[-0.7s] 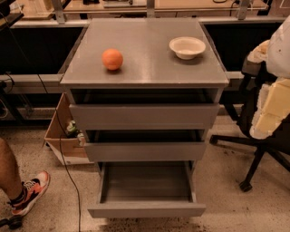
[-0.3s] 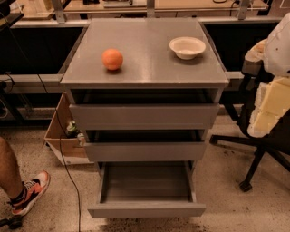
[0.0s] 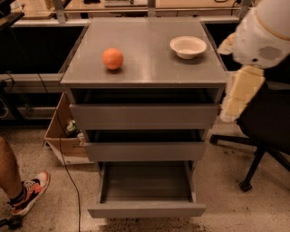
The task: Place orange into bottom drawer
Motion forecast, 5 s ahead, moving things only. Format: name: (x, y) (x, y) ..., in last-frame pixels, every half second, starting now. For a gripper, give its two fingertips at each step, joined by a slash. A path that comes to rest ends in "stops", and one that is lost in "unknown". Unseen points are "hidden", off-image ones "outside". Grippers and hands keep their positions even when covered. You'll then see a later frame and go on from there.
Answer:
orange: (112, 59) (112, 59) (112, 59) (112, 59) (112, 59) (112, 59) (112, 60) (111, 59) (119, 63) (131, 72) (140, 85)
robot gripper: (227, 119)/(220, 51) (178, 95)/(180, 40) (161, 87)/(166, 36) (143, 72)/(152, 28) (121, 64)/(137, 28) (105, 63)/(125, 33) (100, 68)/(120, 43) (98, 65)/(110, 48) (108, 69)/(117, 51) (121, 80)/(128, 60) (130, 94)/(136, 73)

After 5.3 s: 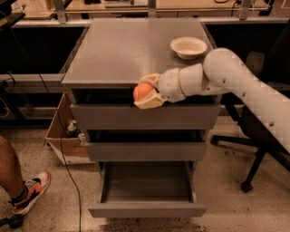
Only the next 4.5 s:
orange: (145, 93) (149, 127) (153, 161) (151, 162) (146, 164) (138, 188) (135, 195) (135, 193) stops
robot gripper: (135, 104)/(140, 81) (140, 137)/(144, 116) (145, 169)/(148, 152) (144, 170)/(147, 152) (140, 172)/(142, 156) (131, 195)/(135, 179) (129, 202)/(133, 186) (129, 200)/(134, 185) stops

